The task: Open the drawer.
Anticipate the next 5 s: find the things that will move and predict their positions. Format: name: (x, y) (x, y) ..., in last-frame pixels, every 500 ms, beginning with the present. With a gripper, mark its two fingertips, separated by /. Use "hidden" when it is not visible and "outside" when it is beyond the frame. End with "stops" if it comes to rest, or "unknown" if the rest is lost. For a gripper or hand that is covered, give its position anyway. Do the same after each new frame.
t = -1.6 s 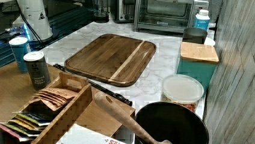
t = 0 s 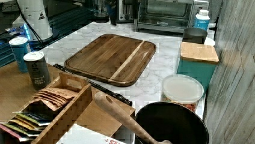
wooden drawer with black handle: (71, 107) (71, 107) (71, 107) (71, 107) (71, 107) (71, 107) (71, 107) (71, 107) (71, 107) (73, 105) (84, 95)
black robot gripper: (114, 25)/(135, 18) (106, 39)/(129, 32) (99, 54)/(123, 45) (91, 69)/(116, 60) (85, 75)/(110, 68) (80, 80)/(106, 72) (84, 82)/(108, 74) (86, 88)/(109, 79) (83, 91)/(107, 83) (83, 91)/(107, 83) (97, 82)/(120, 74)

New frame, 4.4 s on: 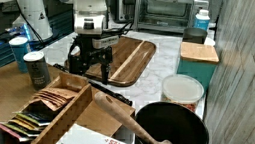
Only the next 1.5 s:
wooden drawer with black handle: (71, 107) (82, 97) (93, 88) (106, 77)
black robot gripper: (80, 93)/(105, 85) (94, 84)/(117, 76) (108, 74)/(129, 68) (120, 65)/(137, 60)

